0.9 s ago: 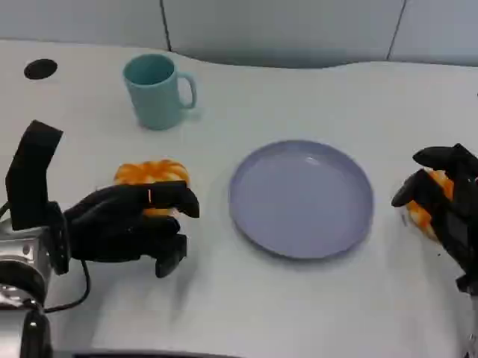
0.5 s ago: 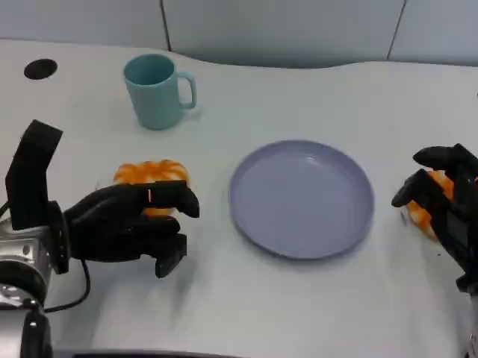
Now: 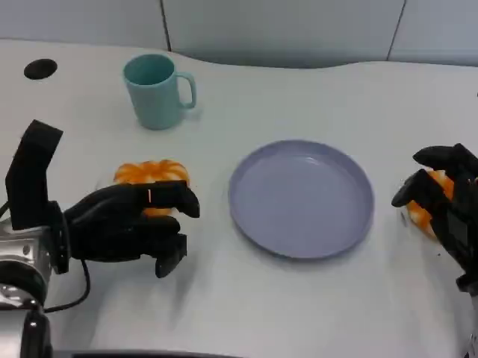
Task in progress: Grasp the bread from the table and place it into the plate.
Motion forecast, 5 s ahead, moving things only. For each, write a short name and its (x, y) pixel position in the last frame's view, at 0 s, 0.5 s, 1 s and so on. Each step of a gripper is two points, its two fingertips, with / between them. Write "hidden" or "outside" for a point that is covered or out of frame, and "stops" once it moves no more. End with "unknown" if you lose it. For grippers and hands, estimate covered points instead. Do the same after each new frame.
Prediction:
orange striped round bread: (151, 190) (151, 190) (151, 190) (151, 190) (146, 187) (143, 176) (155, 160) (166, 143) (206, 139) (265, 143) (290, 164)
left gripper: (176, 226)/(195, 214) (180, 210)/(205, 176) (184, 194)/(215, 138) (167, 187)/(199, 141) (146, 187)/(172, 160) (149, 183)/(168, 155) (167, 171)/(180, 140) (184, 159)/(192, 125) (232, 155)/(237, 120) (299, 158)/(302, 122) (304, 177)/(320, 130)
right gripper: (394, 203)/(415, 157) (395, 203)/(416, 157) (395, 203)/(417, 157) (395, 203)/(417, 157) (396, 203)/(417, 157) (395, 203)/(417, 156) (395, 202)/(416, 156) (394, 201)/(416, 155) (400, 196)/(423, 151) (408, 189)/(435, 144) (418, 181)/(448, 137)

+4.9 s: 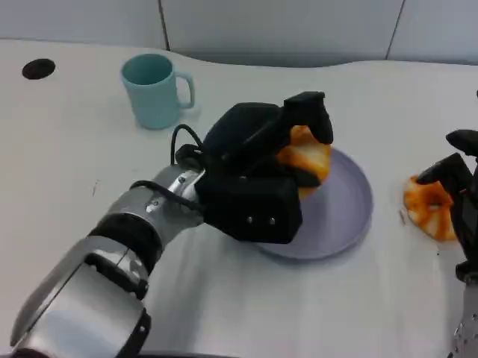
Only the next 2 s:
orange striped round bread: (291, 162) (284, 175) (282, 183) stops
left gripper: (317, 181)/(327, 141) (252, 161)/(290, 87) (152, 139)/(223, 71) (77, 139)/(161, 114) (101, 165)/(167, 143)
right gripper: (418, 181)/(448, 137) (416, 181)/(446, 138) (412, 182)/(442, 140) (409, 186)/(437, 144) (409, 188)/(436, 146)

